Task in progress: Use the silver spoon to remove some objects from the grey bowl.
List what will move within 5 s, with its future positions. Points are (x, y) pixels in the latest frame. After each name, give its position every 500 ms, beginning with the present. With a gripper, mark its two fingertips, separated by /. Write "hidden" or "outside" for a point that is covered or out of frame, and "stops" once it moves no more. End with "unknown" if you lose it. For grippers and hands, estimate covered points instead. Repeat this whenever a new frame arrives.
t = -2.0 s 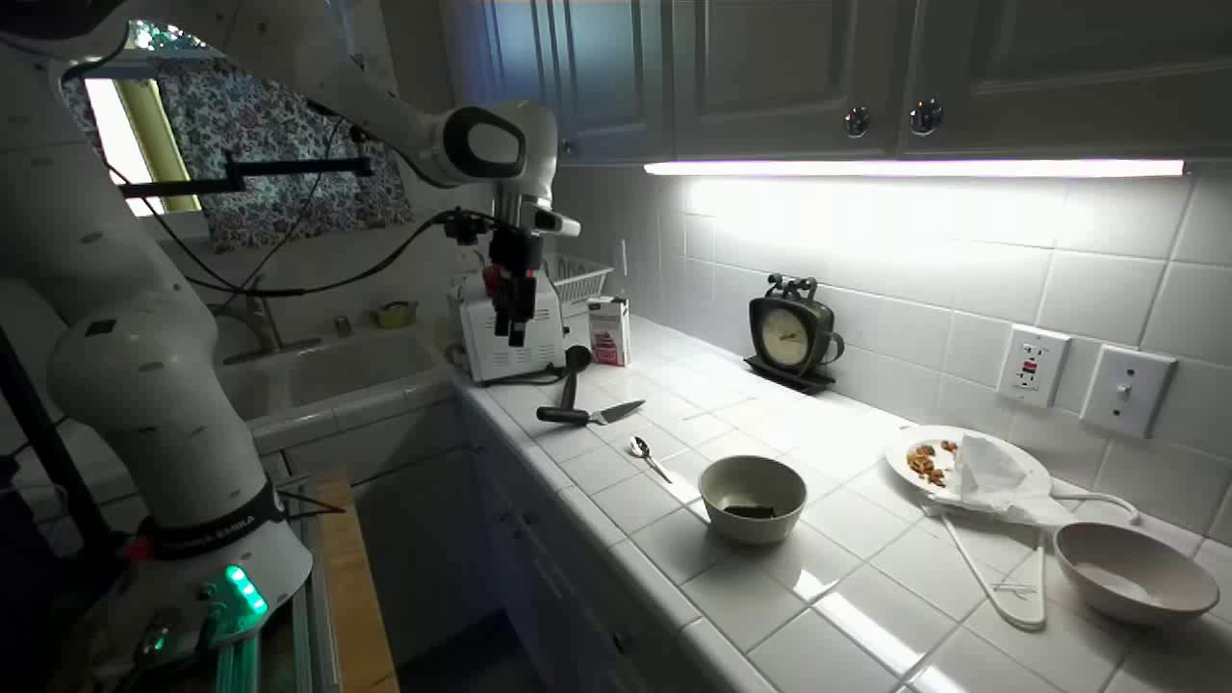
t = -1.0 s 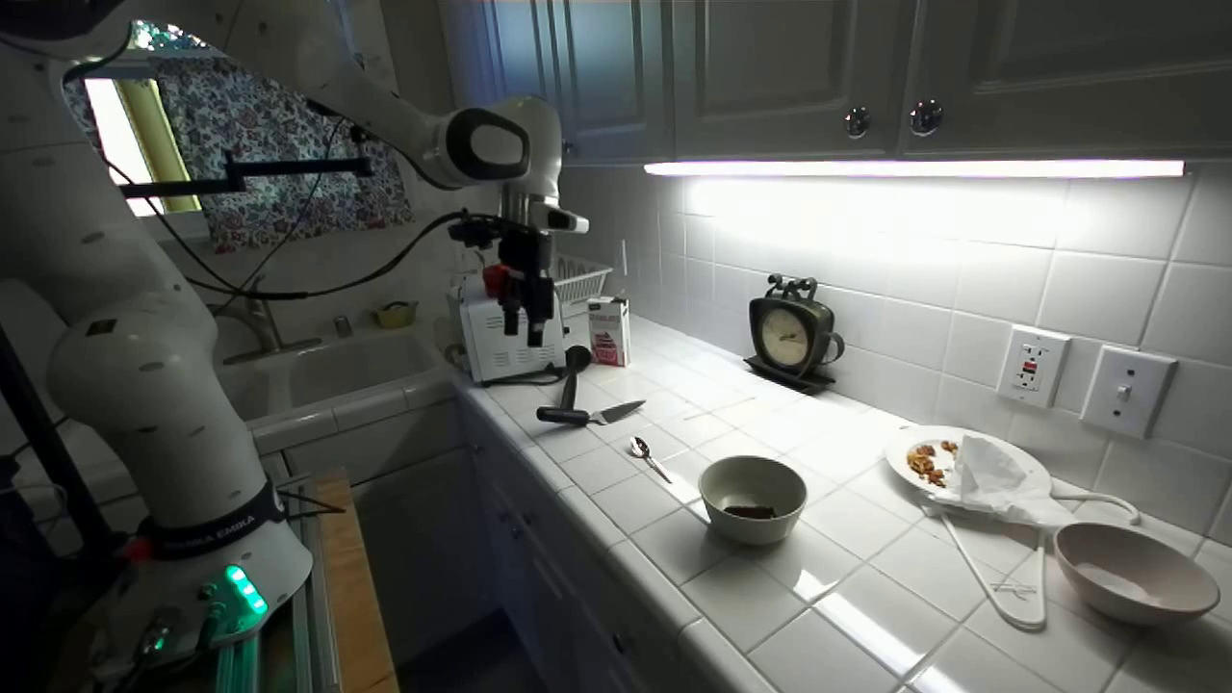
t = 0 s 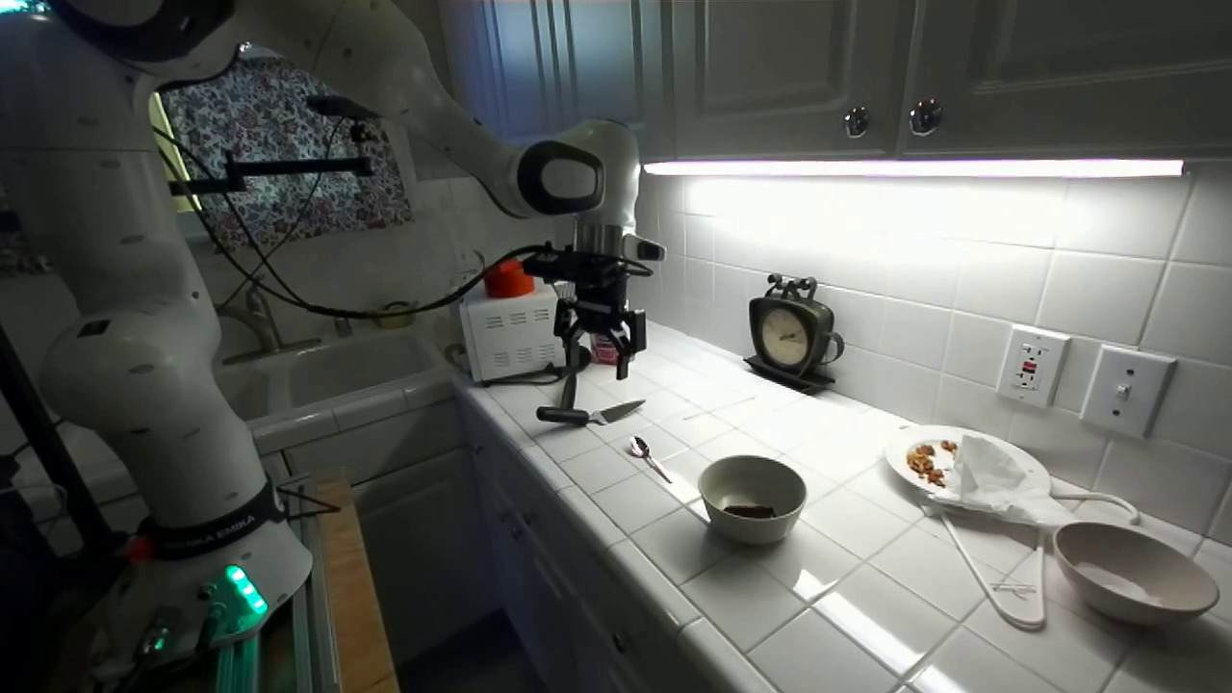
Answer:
silver spoon: (649, 458) (649, 458) (649, 458) (649, 458) (649, 458) (649, 458) (649, 458) (649, 459) (655, 453) (679, 428) (711, 414)
gripper: (622, 379)/(577, 368) (666, 385)/(615, 384) (674, 417)/(622, 421) (675, 422)/(623, 427) (665, 439)/(618, 449) (666, 449)/(624, 465) (660, 457)/(635, 469) (653, 462)/(649, 465) (657, 461)/(654, 463) (688, 433)/(684, 434) (721, 415)/(717, 418)

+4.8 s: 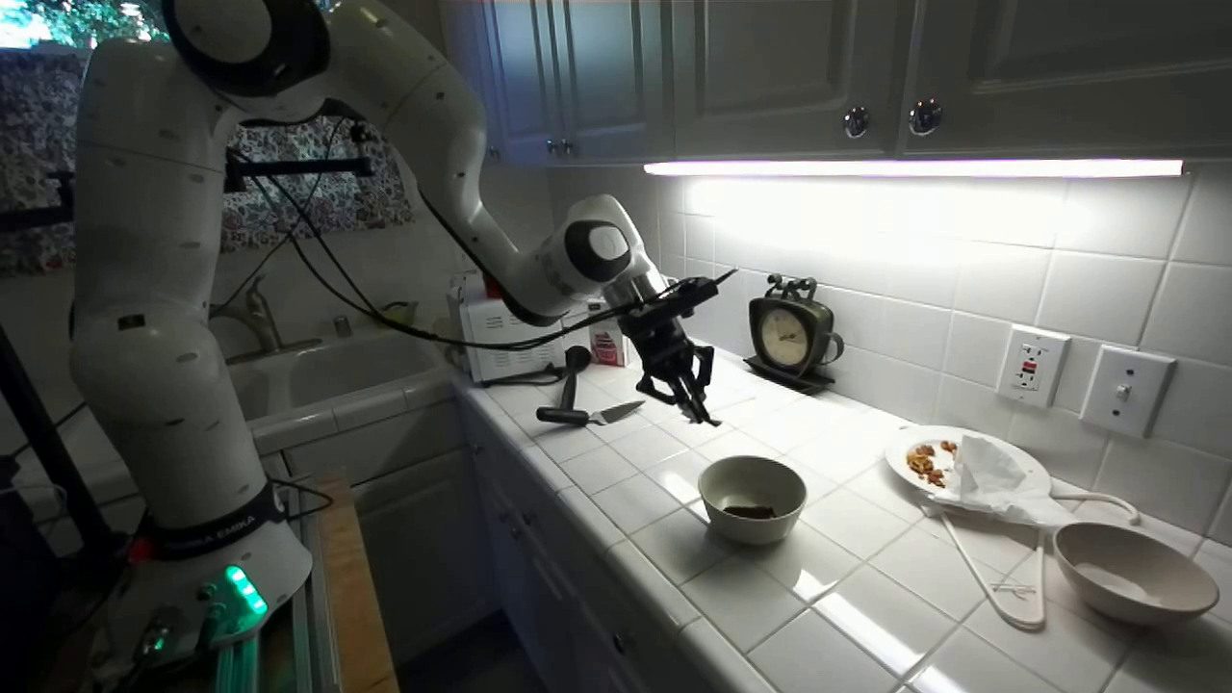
silver spoon: (697, 412) (733, 417) (738, 418) (741, 419) (745, 445) (759, 473) (767, 487) (765, 494) (764, 497) (763, 490) (763, 480)
gripper: (707, 418)/(703, 420) (751, 425)/(746, 428) (763, 426)/(758, 429) (762, 426)/(758, 429) (766, 454)/(761, 457) (776, 482)/(771, 485) (783, 493)/(778, 496) (779, 498)/(774, 502) (776, 499)/(772, 502) (772, 495)/(767, 498) (775, 481)/(772, 484)

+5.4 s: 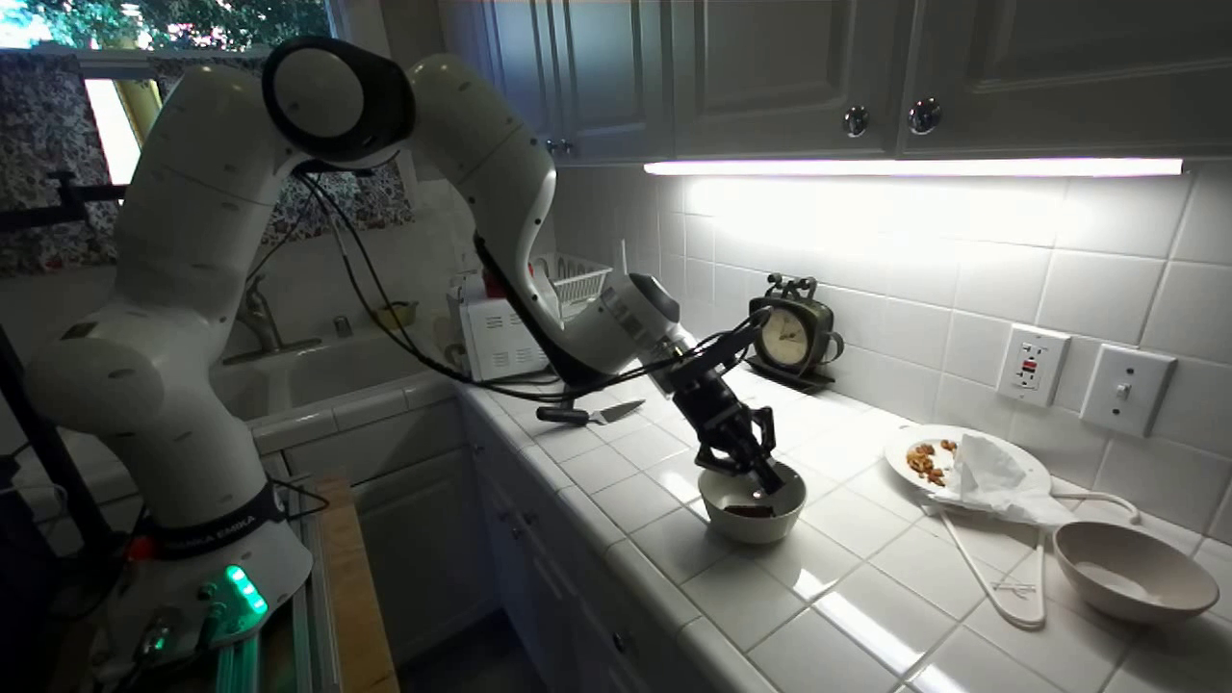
silver spoon: (768, 487) (770, 498) (775, 497) (781, 502) (779, 506) (771, 505) (764, 503) (759, 499) (764, 483) (752, 489) (737, 483)
gripper: (781, 486)/(777, 490) (783, 500)/(780, 503) (796, 498)/(792, 501) (796, 506)/(793, 508) (792, 506)/(789, 509) (782, 503)/(779, 505) (770, 501)/(767, 503) (766, 498)/(762, 499) (769, 484)/(764, 486) (756, 485)/(752, 486) (742, 485)/(737, 486)

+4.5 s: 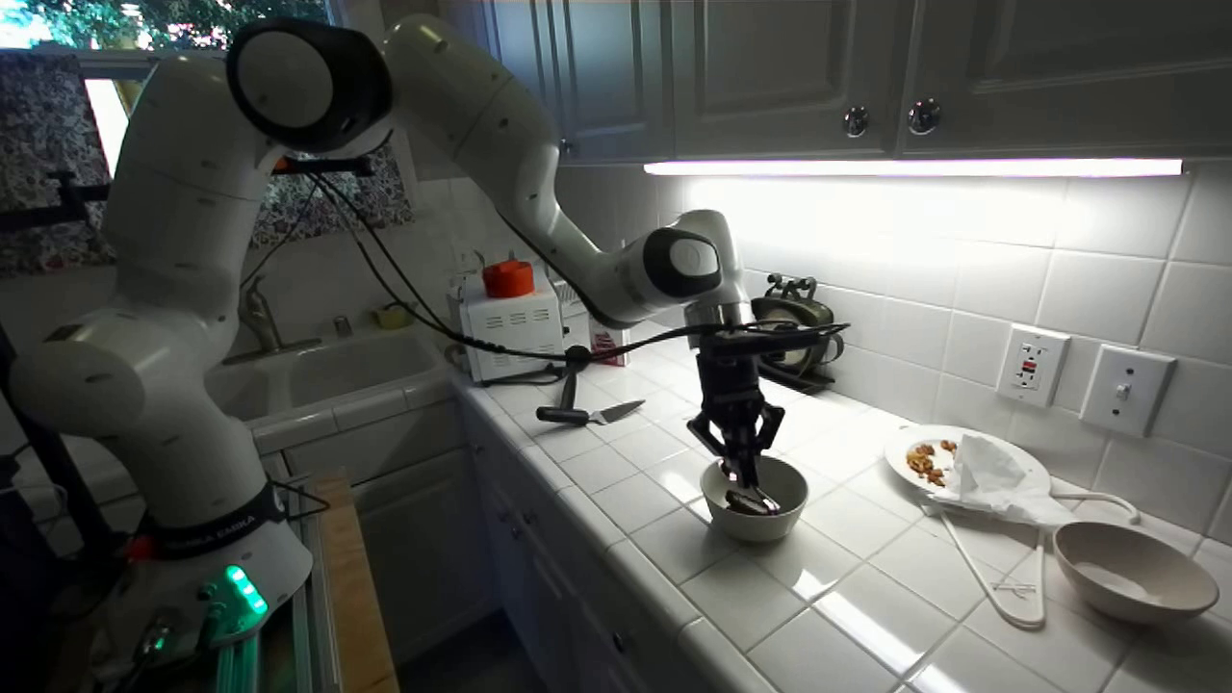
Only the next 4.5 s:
silver spoon: (751, 489) (736, 482) (722, 475) (704, 469) (673, 471) (659, 479) stops
gripper: (755, 486)/(750, 487) (742, 485)/(737, 486) (730, 479)/(725, 480) (708, 467)/(703, 468) (676, 474)/(671, 474) (659, 477)/(655, 477) (663, 480)/(659, 480) (667, 478)/(656, 480) (676, 467)/(639, 475) (650, 440)/(600, 446)

